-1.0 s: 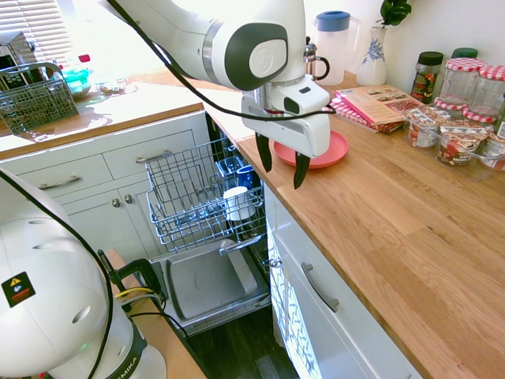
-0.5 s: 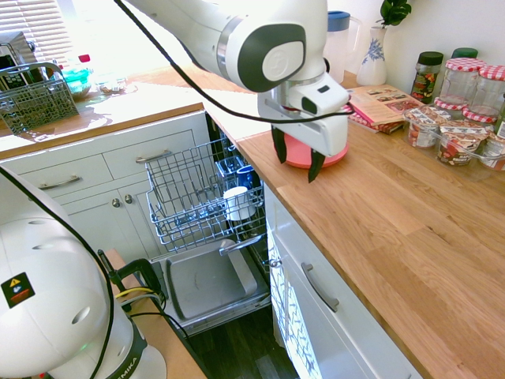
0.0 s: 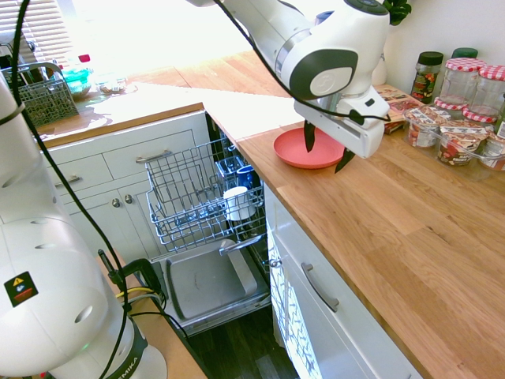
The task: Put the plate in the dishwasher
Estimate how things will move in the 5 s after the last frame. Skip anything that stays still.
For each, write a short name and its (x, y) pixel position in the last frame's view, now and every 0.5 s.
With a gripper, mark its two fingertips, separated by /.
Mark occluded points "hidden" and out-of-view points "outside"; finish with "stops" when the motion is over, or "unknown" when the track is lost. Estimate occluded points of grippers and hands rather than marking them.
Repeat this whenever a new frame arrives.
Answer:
red plate: (311, 147) (311, 147) (310, 147) (304, 145) (291, 135) (242, 89) (178, 104) (179, 129) (180, 155) (180, 177) (180, 184)
robot gripper: (309, 152)/(335, 173) (313, 150)/(338, 170) (316, 155)/(333, 168) (320, 157)/(327, 165) (317, 140)/(320, 144) (262, 70)/(266, 74) (184, 78)/(189, 78) (180, 104)/(184, 104) (176, 130)/(180, 129) (172, 153)/(176, 150) (167, 159)/(174, 152)

